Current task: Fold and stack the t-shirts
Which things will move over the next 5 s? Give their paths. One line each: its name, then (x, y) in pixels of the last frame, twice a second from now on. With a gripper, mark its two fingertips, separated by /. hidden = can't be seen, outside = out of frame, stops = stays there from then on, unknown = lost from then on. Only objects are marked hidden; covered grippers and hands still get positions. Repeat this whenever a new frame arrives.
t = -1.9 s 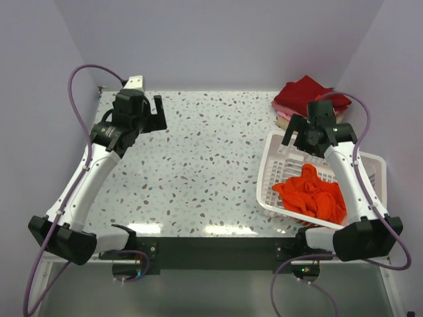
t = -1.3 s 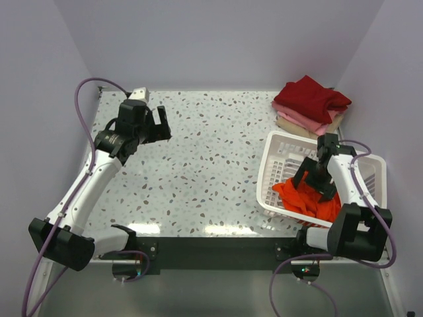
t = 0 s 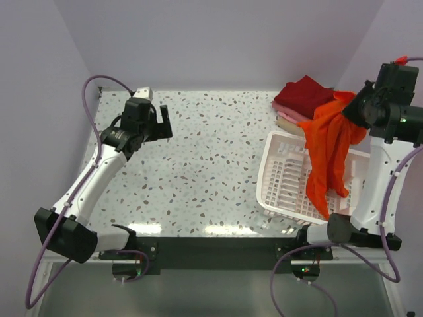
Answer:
orange t-shirt: (330, 147) (260, 92) (197, 99) (189, 149) (189, 150) (189, 150) (189, 150) (189, 150) (189, 150) (186, 148) (183, 143)
robot's left gripper: (146, 132)/(170, 128) (138, 129)/(163, 123) (130, 135)/(155, 126) (131, 152)/(154, 142) (160, 163)/(176, 157) (166, 164)/(179, 160) (172, 166)/(181, 163) (172, 168)/(182, 164) (179, 166)/(179, 166) (179, 126)/(179, 126) (176, 96)/(176, 96)
robot's right gripper: (344, 111)/(344, 111) (268, 51)/(268, 51) (208, 63)/(208, 63) (209, 136)/(229, 136) (221, 162)/(241, 162) (222, 165)/(241, 165) (222, 165)/(241, 165) (222, 165)/(241, 165) (222, 165)/(242, 166) (207, 173)/(225, 172) (188, 170)/(205, 169)

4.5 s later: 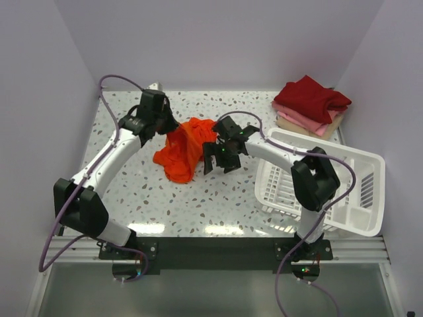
orange t-shirt: (186, 148) (183, 143) (181, 136) (179, 130) (175, 129) (173, 129) (171, 130) (173, 133) (183, 119) (191, 125) (186, 117)
robot's left gripper: (178, 124)/(178, 124) (176, 94)/(176, 94) (177, 86)/(177, 86) (172, 77)/(172, 77) (167, 75)/(167, 75) (165, 76)/(165, 76) (157, 78)/(157, 78) (123, 86)/(123, 86) (111, 92)/(111, 92) (99, 97)/(99, 97) (116, 57)/(116, 57)
robot's right gripper: (205, 173)/(223, 172) (186, 170)/(204, 168) (165, 168)/(184, 162) (167, 166)/(182, 160) (168, 163)/(172, 161) (167, 172)/(174, 169) (176, 172)/(176, 172) (233, 128)/(233, 128) (266, 92)/(266, 92) (272, 74)/(272, 74) (247, 68)/(247, 68)

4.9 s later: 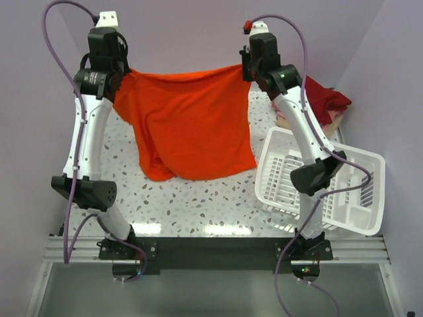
orange t-shirt: (189, 123) (165, 68) (151, 124) (173, 149) (173, 149) (173, 149) (173, 149) (170, 144) (166, 136) stops
robot's left gripper: (117, 60)/(117, 60) (72, 34)/(72, 34) (36, 52)/(36, 52) (130, 64)/(140, 66) (131, 88)/(155, 90) (126, 154)/(149, 149) (119, 174)/(140, 165) (115, 163)/(133, 154) (111, 140)/(129, 131) (103, 123)/(124, 114) (121, 180)/(139, 166)
robot's right gripper: (247, 68)/(247, 68) (266, 55)/(266, 55) (276, 76)/(276, 76) (238, 73)/(238, 73) (235, 117)/(256, 114) (196, 138)/(215, 131) (196, 158)/(213, 152) (197, 162)/(215, 157) (190, 156)/(208, 152) (187, 150)/(206, 145) (203, 149)/(222, 146)

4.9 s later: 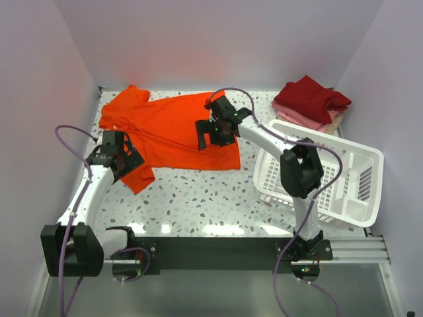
robot's left gripper: (120, 177)/(139, 163) (127, 196)/(141, 183) (134, 193)/(140, 187) (135, 187)/(135, 187) (115, 176)/(115, 176) (102, 180)/(102, 180) (102, 173)/(102, 173) (104, 173)/(104, 173) (109, 180)/(109, 180) (109, 187)/(109, 187) (118, 166)/(118, 166)
robot's right gripper: (200, 149)/(219, 146) (216, 145)/(235, 146) (216, 142)/(235, 143) (220, 145)/(239, 145) (219, 158)/(239, 156) (222, 169)/(241, 167) (229, 172)/(241, 171) (237, 172)/(237, 172) (243, 173)/(243, 173) (243, 171)/(243, 171) (240, 158)/(240, 158)

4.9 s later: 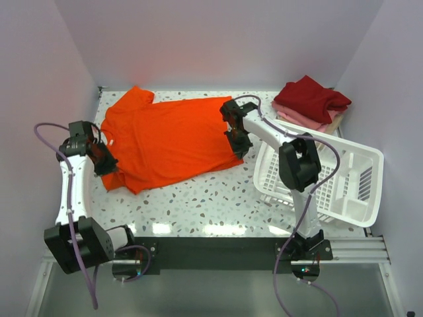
orange t-shirt: (167, 140) (167, 134) (167, 131) stops
robot's left gripper: (117, 169)/(117, 169) (116, 144)/(116, 144) (121, 126)/(121, 126) (126, 115)/(126, 115) (119, 113)/(134, 107) (94, 161)/(111, 150) (97, 171)/(111, 162) (98, 168)/(107, 161) (104, 167)/(108, 164) (106, 167)/(106, 167) (99, 169)/(99, 169)
robot's right gripper: (240, 159)/(240, 159) (240, 147)/(240, 147) (236, 143)/(236, 143) (234, 135)/(234, 135) (230, 132)/(240, 134) (231, 137)/(248, 138) (235, 146)/(249, 146) (236, 149)/(249, 149) (239, 149)/(245, 149) (240, 151)/(240, 151) (242, 152)/(242, 152)

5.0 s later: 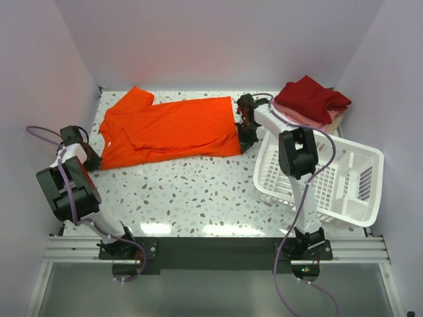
robot's left gripper: (98, 168)/(98, 168) (94, 164)/(94, 164) (84, 168)/(98, 159) (120, 149)/(133, 142) (129, 145)/(140, 138) (130, 149)/(139, 143) (136, 149)/(137, 148) (145, 135)/(145, 135) (155, 125)/(156, 125) (153, 127)/(167, 122) (131, 139)/(150, 131)
robot's right gripper: (242, 152)/(242, 152) (247, 147)/(247, 147) (237, 151)/(244, 150) (221, 149)/(230, 148) (220, 150)/(229, 149) (220, 151)/(229, 150) (220, 154)/(229, 152) (220, 155)/(229, 154) (220, 156)/(230, 155) (221, 156)/(230, 155) (217, 145)/(227, 144)

